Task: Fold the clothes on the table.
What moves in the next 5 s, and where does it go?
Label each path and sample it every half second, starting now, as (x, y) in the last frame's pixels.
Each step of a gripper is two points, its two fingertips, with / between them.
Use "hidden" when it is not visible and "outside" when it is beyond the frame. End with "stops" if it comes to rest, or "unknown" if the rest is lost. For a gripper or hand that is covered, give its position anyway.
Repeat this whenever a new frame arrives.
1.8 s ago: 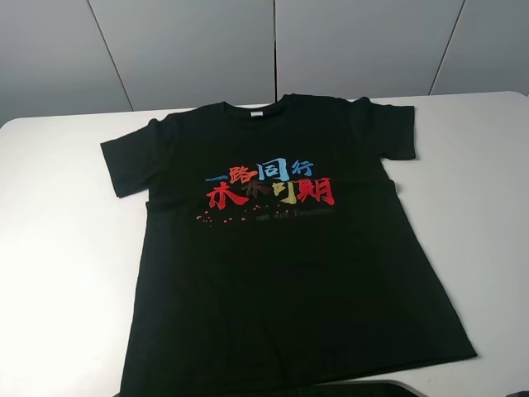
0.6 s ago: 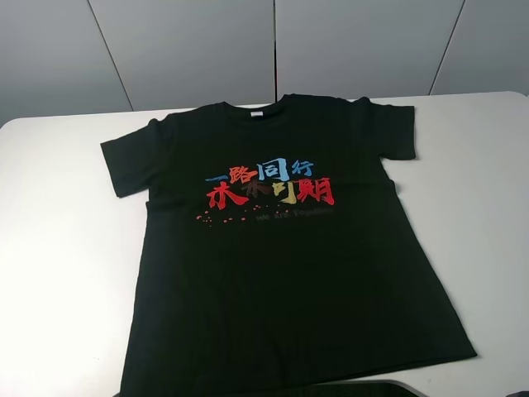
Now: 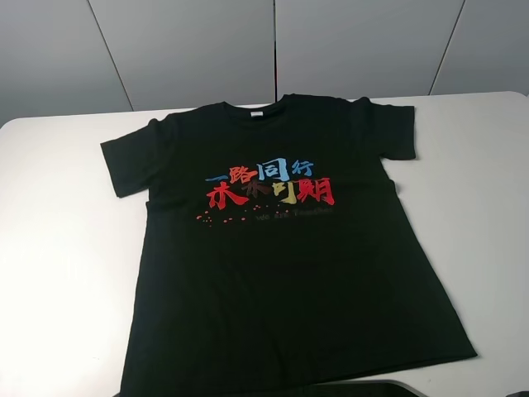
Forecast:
left gripper: outside outside outside outside (146, 197)/(162, 198) (147, 204)/(162, 205) (148, 213)/(163, 214) (147, 219)/(160, 219) (144, 223)/(155, 220) (142, 228)/(150, 225) (141, 232)/(146, 230)
right gripper: outside outside outside outside (386, 200)/(382, 193) (390, 200)/(385, 194) (396, 200)/(388, 196) (400, 199)/(391, 197) (402, 199)/(394, 197) (404, 199)/(397, 197) (406, 199)/(401, 198)

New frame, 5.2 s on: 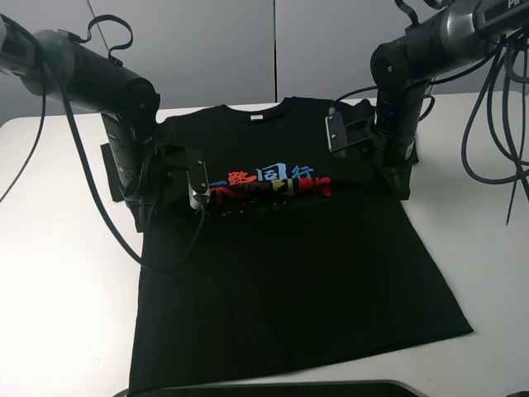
black printed T-shirt: (278, 237) (278, 220) (276, 165) (272, 97) (248, 182) (247, 163) (236, 169) stops
left gripper: (140, 232)/(145, 229) (148, 198)/(153, 195) (146, 136)/(152, 134) (129, 86)/(135, 83) (110, 197)/(118, 195) (119, 154)/(126, 152) (131, 172)/(137, 170) (142, 177)/(149, 172) (144, 130)/(155, 122) (138, 104)/(150, 97) (137, 116)/(146, 109)
right gripper: (406, 199)/(401, 198) (401, 175)/(396, 173) (402, 124)/(396, 121) (410, 76)/(402, 72) (406, 166)/(398, 163) (390, 149)/(384, 146) (363, 182)/(358, 179) (359, 161)/(350, 153) (367, 121)/(360, 109) (366, 112)/(367, 99) (343, 136)/(348, 120)

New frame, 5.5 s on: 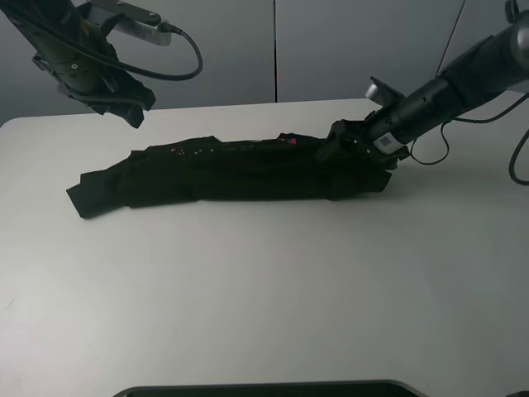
black printed T-shirt: (233, 171) (228, 175) (305, 175) (319, 174) (289, 173) (259, 171) (246, 169) stops
left gripper: (136, 128)/(141, 121) (136, 128)/(141, 121) (136, 128)/(141, 121) (136, 128)/(142, 120) (138, 127)/(144, 119) (139, 126)/(145, 119) (144, 126)/(149, 118) (170, 124)/(176, 117) (211, 123)/(218, 114) (205, 144)/(217, 131) (200, 166)/(217, 148)
right gripper: (319, 161)/(329, 142) (340, 181)/(336, 163) (418, 165)/(414, 155) (411, 157)/(405, 148) (344, 156)/(335, 142) (277, 155)/(265, 136) (214, 145)/(207, 135) (207, 148)/(199, 133) (255, 133)/(244, 121) outside outside

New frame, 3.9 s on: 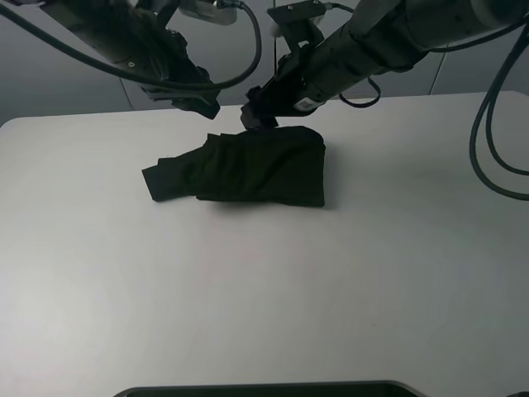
left gripper: (212, 119)/(218, 111) (206, 141)/(217, 128) (201, 163)/(217, 145) outside outside outside outside outside outside outside outside

